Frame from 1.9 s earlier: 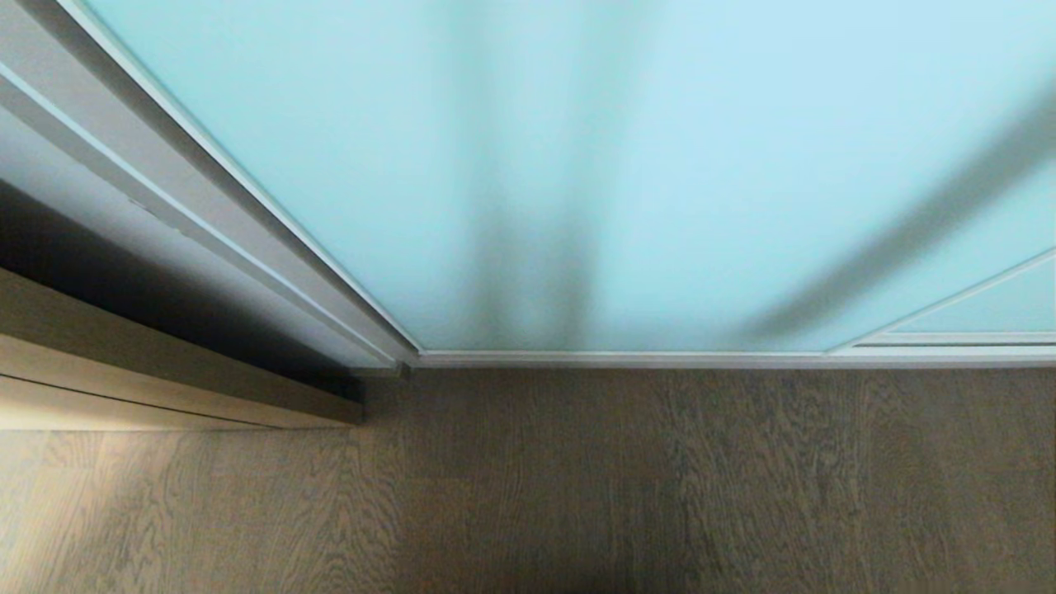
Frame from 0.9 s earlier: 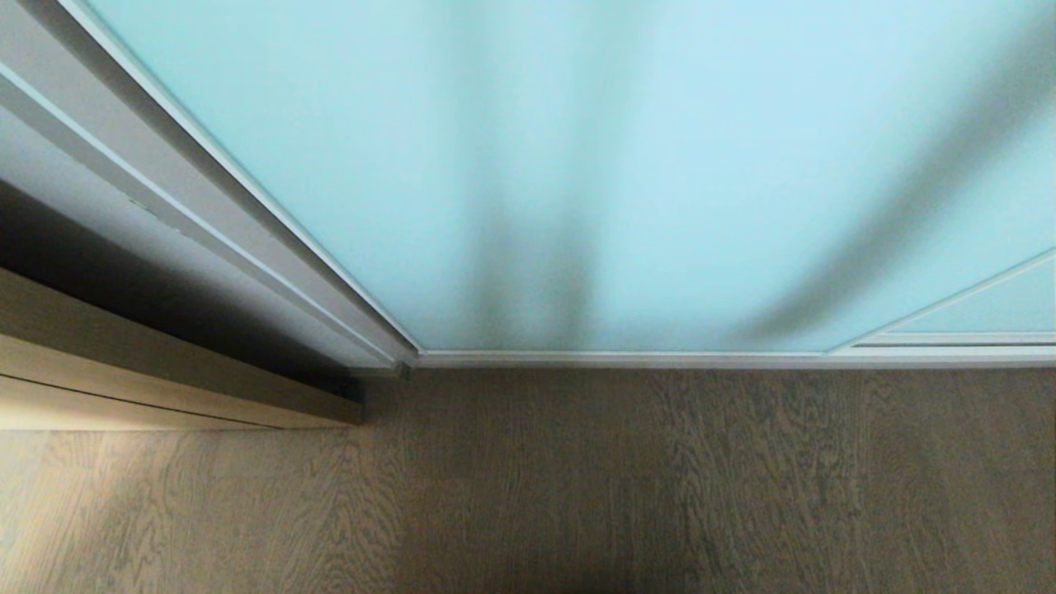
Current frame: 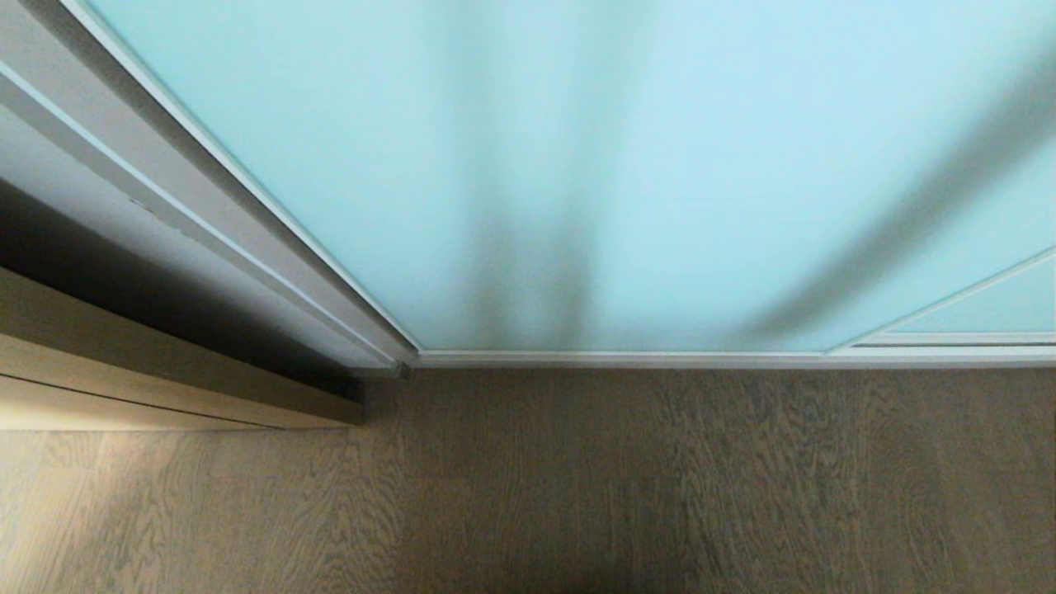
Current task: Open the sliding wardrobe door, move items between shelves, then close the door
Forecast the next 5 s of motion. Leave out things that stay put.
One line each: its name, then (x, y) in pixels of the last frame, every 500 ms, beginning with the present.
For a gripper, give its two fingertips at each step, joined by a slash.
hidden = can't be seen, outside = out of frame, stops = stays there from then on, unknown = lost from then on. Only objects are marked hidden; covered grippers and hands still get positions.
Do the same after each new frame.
frosted glass sliding wardrobe door: (624, 162) (639, 162) (662, 163) (713, 166) (768, 169) (813, 172) stops

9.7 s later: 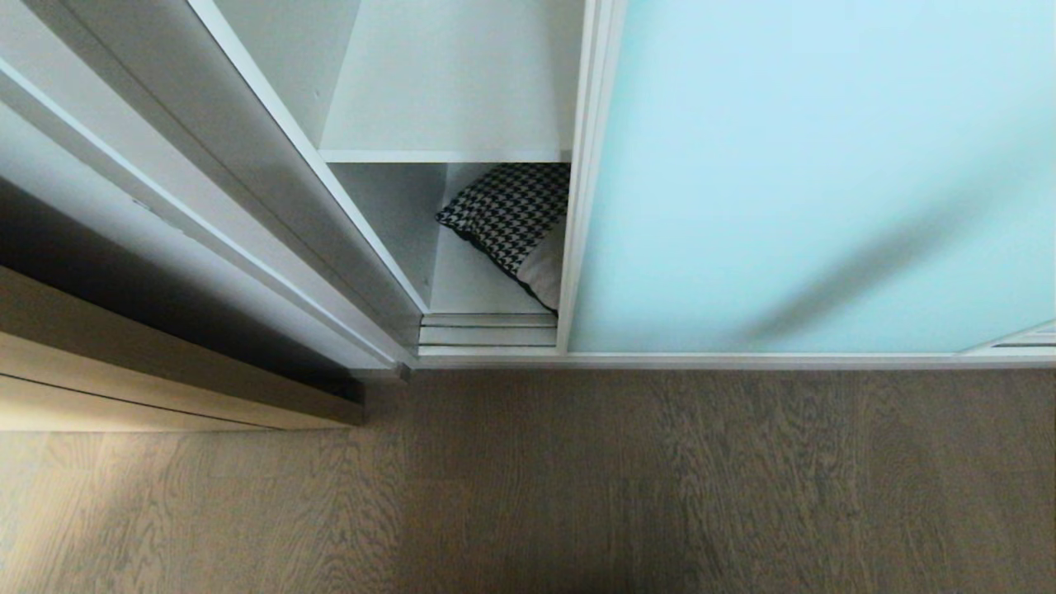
frosted glass sliding wardrobe door: (817, 172) (817, 172) (817, 172) (817, 172) (817, 172) (817, 172) (817, 172) (817, 172) (818, 172) (820, 172) (845, 180)
robot's left gripper: outside outside outside outside outside outside (232, 130)/(231, 131) (457, 93)/(459, 93) (538, 47)/(540, 47) (585, 45)/(587, 45) (643, 59)/(645, 59)

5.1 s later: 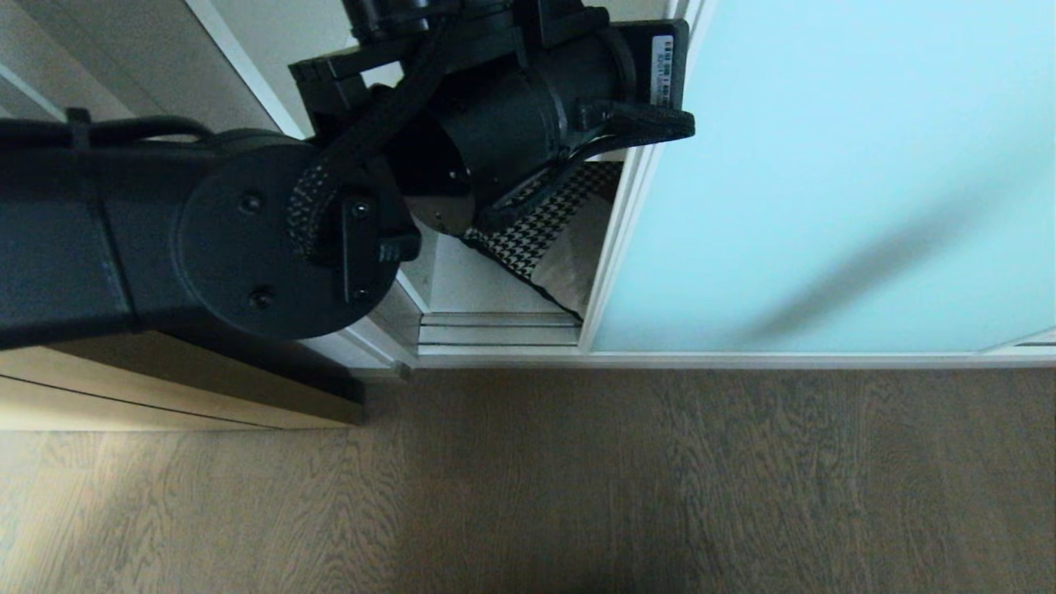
frosted glass sliding wardrobe door: (848, 182) (880, 193) (917, 218) (953, 251) (966, 270) (976, 284) (985, 298) (993, 307) stops
robot's left gripper: (654, 63)/(656, 63) (732, 77)/(734, 77) (804, 143)/(806, 144) (863, 183)/(865, 184) (833, 100)/(836, 100) (640, 107)/(642, 107) (450, 177)/(452, 177) (309, 230)/(310, 230) (122, 316)/(125, 316) outside outside

